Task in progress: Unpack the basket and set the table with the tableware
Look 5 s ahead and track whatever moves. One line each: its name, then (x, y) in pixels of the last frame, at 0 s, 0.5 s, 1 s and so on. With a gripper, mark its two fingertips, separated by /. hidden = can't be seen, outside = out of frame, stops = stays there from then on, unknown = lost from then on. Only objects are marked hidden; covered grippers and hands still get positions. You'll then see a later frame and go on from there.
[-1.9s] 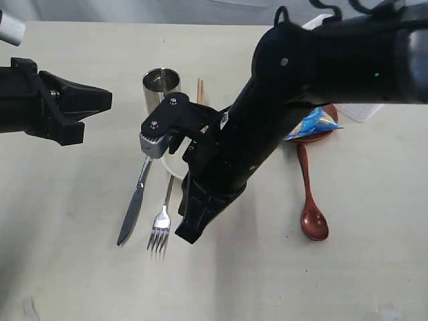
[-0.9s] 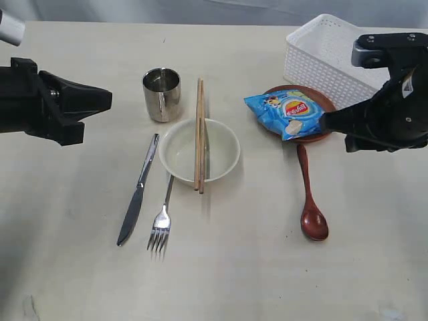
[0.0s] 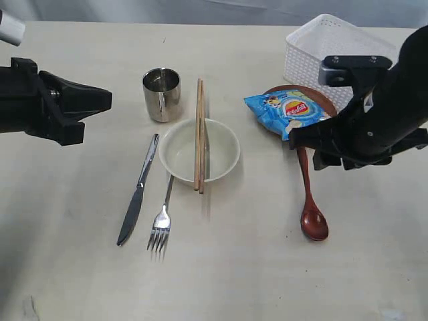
red-brown wooden spoon: (311, 197) (309, 197) (300, 199) (277, 199) (268, 199) stops
robot's right gripper: (316, 163)/(347, 163) (292, 175)/(316, 175) (286, 171)/(296, 171) (263, 171)/(273, 171) (263, 171)/(273, 172) (257, 165)/(281, 169) (261, 142)/(289, 143) (239, 141)/(263, 138) (232, 140)/(255, 138) (230, 145)/(254, 144) (223, 151)/(247, 150)

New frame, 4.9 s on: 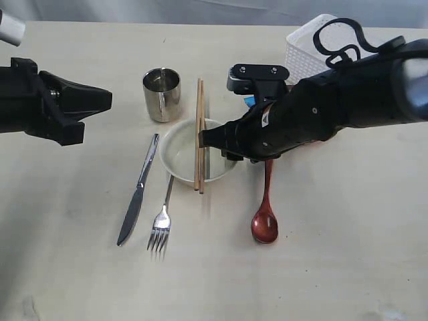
white bowl: (199, 152) (201, 158) (200, 157) (201, 156) (201, 156) (213, 159) (216, 162) stops
pair of wooden chopsticks: (200, 136) (199, 139) (199, 139) (201, 138) (201, 138) (214, 139) (217, 143) stops
robot's right gripper: (223, 151)/(247, 150) (232, 151)/(238, 150) (232, 151)/(238, 151) (233, 153)/(239, 153) (234, 153)/(239, 154) (247, 153)/(252, 154) (249, 159)/(256, 159) (237, 147)/(267, 148) (294, 102)/(330, 97) (387, 62)/(423, 58) outside

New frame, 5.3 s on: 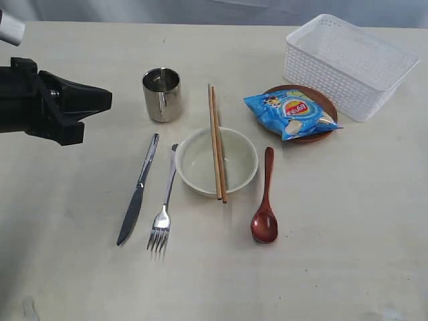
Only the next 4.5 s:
robot's left gripper: (62, 75)/(62, 75) (62, 75)/(62, 75) (62, 75)/(62, 75) (62, 75)/(62, 75) outside outside outside outside stops

